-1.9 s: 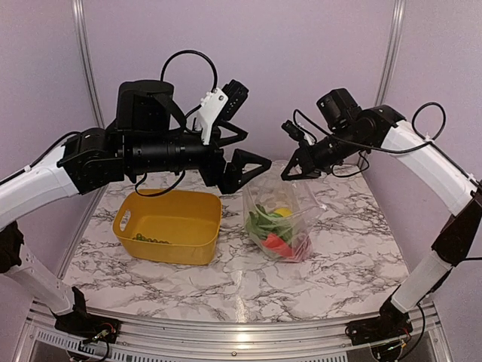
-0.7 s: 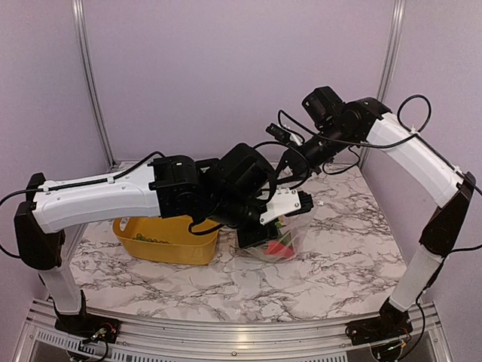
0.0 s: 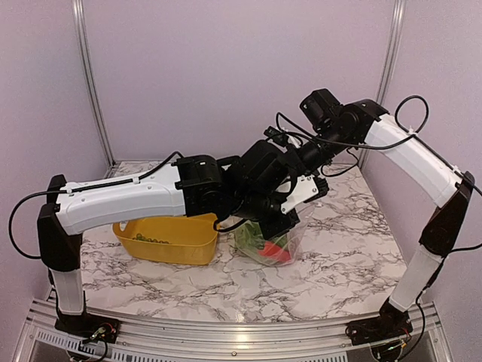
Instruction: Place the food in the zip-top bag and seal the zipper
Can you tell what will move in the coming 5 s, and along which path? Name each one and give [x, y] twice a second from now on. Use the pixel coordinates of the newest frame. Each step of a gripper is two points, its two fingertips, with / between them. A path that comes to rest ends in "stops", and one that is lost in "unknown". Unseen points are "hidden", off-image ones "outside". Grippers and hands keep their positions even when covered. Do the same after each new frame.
clear zip-top bag of toy food: [272, 222] [269, 222] [265, 226] [257, 268] [255, 291] [257, 291] [259, 290] [261, 288] [255, 282] [247, 263] [245, 242]
robot's left gripper: [293, 213]/[297, 223] [297, 206]/[298, 208] [270, 178]/[273, 180] [271, 202]/[275, 207] [232, 258]/[234, 285] [246, 322]/[238, 350] [261, 323]/[252, 345] [268, 322]/[263, 332] [282, 280]/[282, 283] [253, 217]/[254, 219] [248, 202]/[249, 202]
robot's right gripper: [270, 185]/[270, 185] [277, 167]/[283, 168] [321, 176]/[327, 173] [310, 212]/[315, 206] [302, 223]/[307, 218] [296, 226]/[301, 223] [303, 216]/[307, 212] [311, 215]/[315, 211] [320, 205]/[323, 202] [308, 217]/[310, 213] [275, 217]/[278, 211]

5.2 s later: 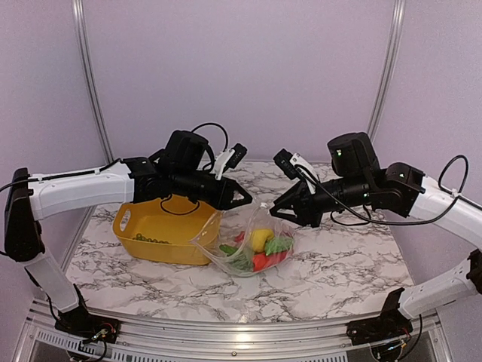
clear zip-top bag of toy food: [246, 241] [246, 239] [246, 237] [249, 229] [250, 226] [251, 232] [251, 233] [251, 233] [251, 233] [250, 229] [259, 216]
robot's left gripper: [249, 200]/[250, 200] [249, 198]/[250, 198] [250, 197]/[251, 197] [237, 182]/[245, 185] [229, 138]/[237, 151] [259, 163]/[265, 178] [266, 171]/[269, 181] [267, 175]/[269, 185] [266, 182]/[267, 186] [258, 181]/[259, 183] [246, 186]/[247, 188]
robot's right gripper: [271, 212]/[275, 205] [266, 213]/[269, 206] [260, 208]/[262, 203] [263, 183]/[263, 183] [268, 188]/[268, 188] [268, 193]/[268, 193] [267, 193]/[267, 193] [267, 193]/[267, 193] [266, 193]/[266, 193] [268, 182]/[268, 182] [281, 169]/[281, 169]

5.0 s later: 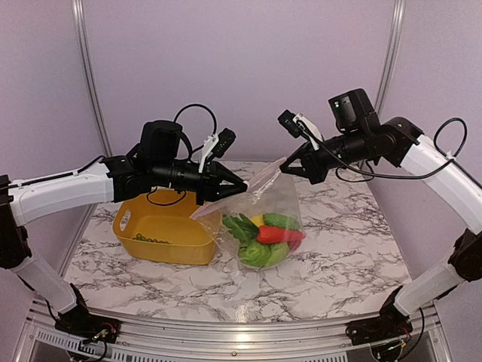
clear zip-top bag of toy food: [258, 217] [280, 202] [272, 205] [266, 211] [266, 213] [266, 213] [265, 213] [264, 214] [264, 214] [271, 209] [269, 204]
robot's left gripper: [245, 186]/[246, 189] [229, 203]/[232, 209] [238, 145]/[247, 156] [254, 161]/[261, 171] [253, 166]/[259, 177] [256, 177]/[261, 185] [253, 175]/[256, 179] [251, 178]/[252, 180] [238, 189]/[239, 191] [223, 201]/[225, 206] [234, 160]/[242, 169]
robot's right gripper: [283, 167]/[283, 167] [298, 153]/[298, 153] [292, 157]/[292, 157] [290, 162]/[290, 162] [290, 164]/[290, 164] [289, 165]/[289, 165] [289, 165]/[289, 165] [289, 167]/[289, 167] [284, 170]/[284, 170] [298, 159]/[298, 159] [295, 157]/[295, 157]

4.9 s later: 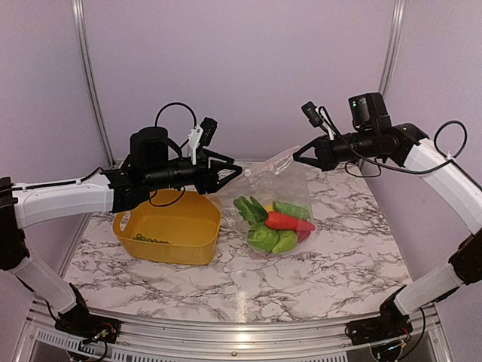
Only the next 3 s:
clear zip-top bag of toy food: [269, 204] [269, 203] [269, 203] [269, 204] [269, 208] [282, 201] [288, 197]
robot's left gripper: [232, 162]/[241, 171] [244, 167]/[248, 171] [249, 170]/[251, 173] [247, 176]/[248, 178] [242, 184]/[243, 186] [233, 197]/[234, 200] [224, 193]/[231, 203]
robot's right gripper: [295, 157]/[295, 157] [294, 157]/[294, 157] [294, 157]/[294, 157] [294, 159]/[294, 159] [295, 162]/[295, 162] [310, 151]/[310, 151] [308, 147]/[314, 147]

